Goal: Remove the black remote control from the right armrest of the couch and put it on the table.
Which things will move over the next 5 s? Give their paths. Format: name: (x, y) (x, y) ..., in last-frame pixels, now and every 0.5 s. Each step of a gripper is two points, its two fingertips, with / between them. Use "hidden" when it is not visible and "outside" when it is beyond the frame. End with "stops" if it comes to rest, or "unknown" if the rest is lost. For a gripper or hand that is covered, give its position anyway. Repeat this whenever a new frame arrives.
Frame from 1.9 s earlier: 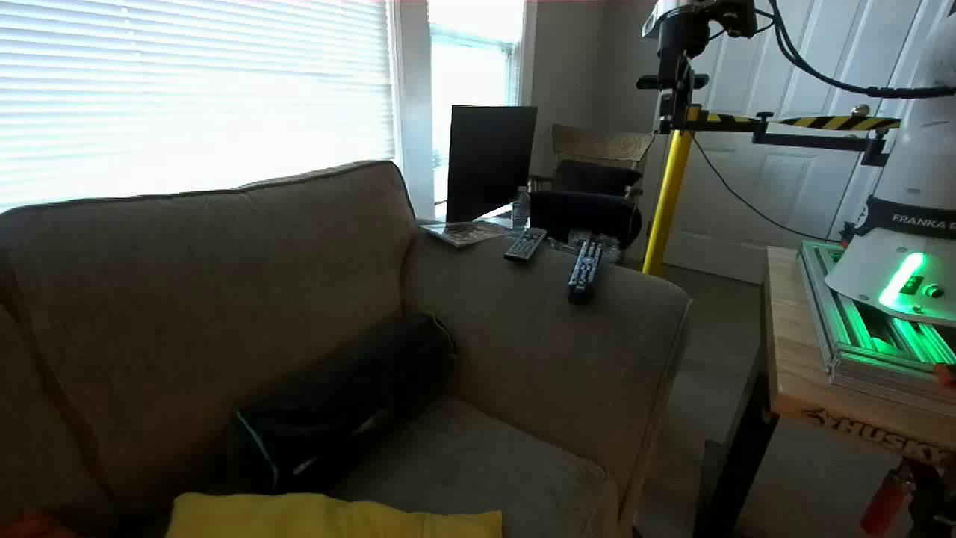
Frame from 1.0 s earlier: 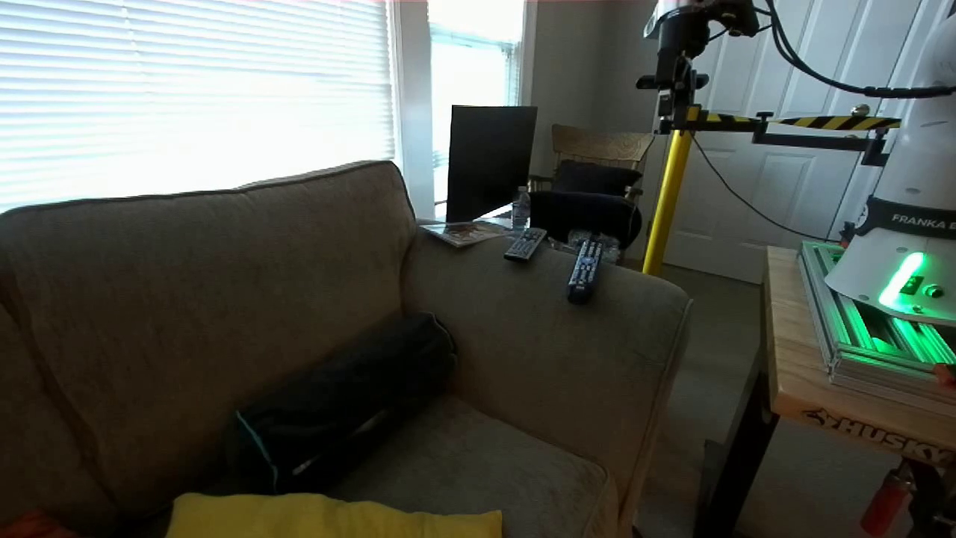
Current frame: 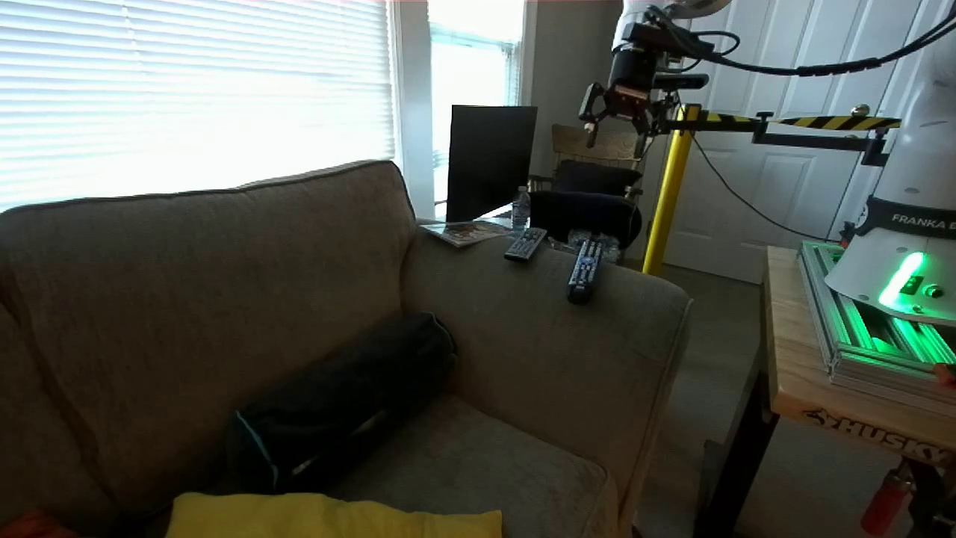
long black remote control: (586, 269) (586, 269) (586, 269) (585, 270) (584, 271) (584, 271) (584, 271) (582, 271) (581, 271) (597, 224) (612, 177)
gripper: (635, 158)/(592, 148) (597, 200)/(557, 186) (591, 239)/(556, 225) (600, 256)/(561, 247) (601, 248)/(560, 244) (605, 254)/(564, 250) (608, 261)/(566, 258) (608, 272)/(567, 268) (596, 276)/(572, 273) (596, 258)/(572, 256) (628, 175)/(604, 174)

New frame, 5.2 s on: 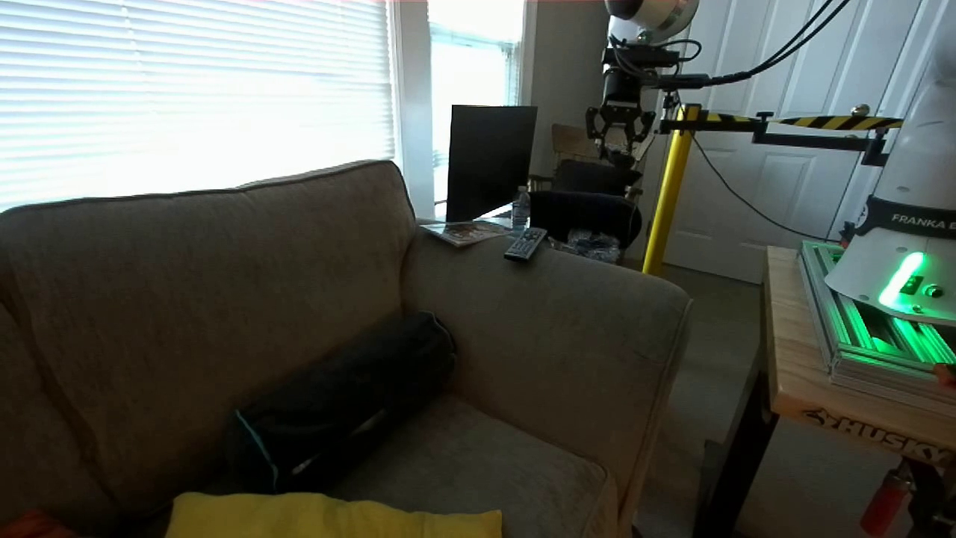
long black remote control: (618, 158) (613, 165) (578, 176) (568, 190) (569, 195) (564, 210) (555, 235) (551, 247) hidden hidden hidden
gripper: (627, 161)/(604, 159) (621, 165)/(598, 164) (581, 181)/(562, 181) (575, 191)/(560, 195) (575, 192)/(559, 196) (565, 205)/(554, 211) (556, 231)/(548, 239) (554, 245)/(547, 253) (556, 253)/(550, 262) stops

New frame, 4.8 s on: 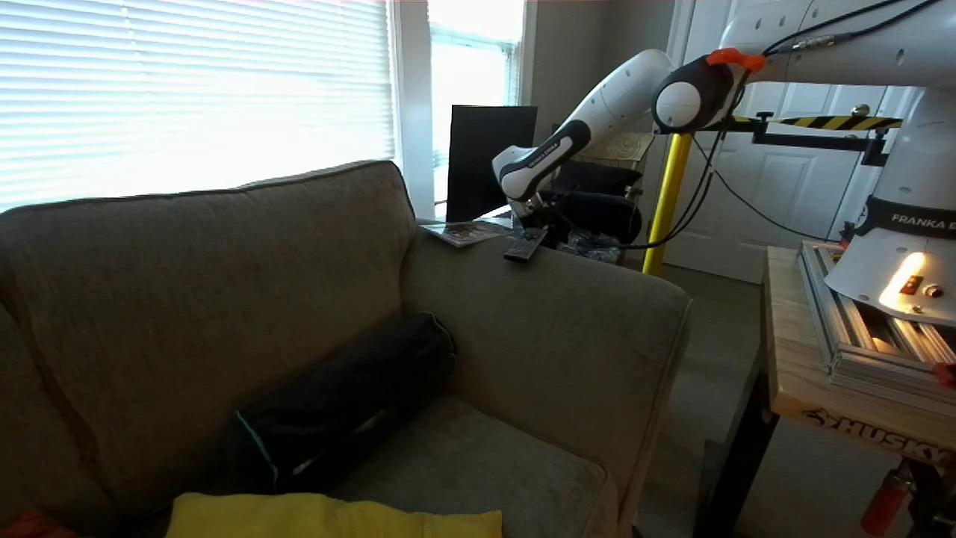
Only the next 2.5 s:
gripper: (559, 259)/(552, 267) (557, 244)/(544, 258) (554, 204)/(535, 216) (550, 177)/(526, 184) (544, 136)/(522, 141) unknown

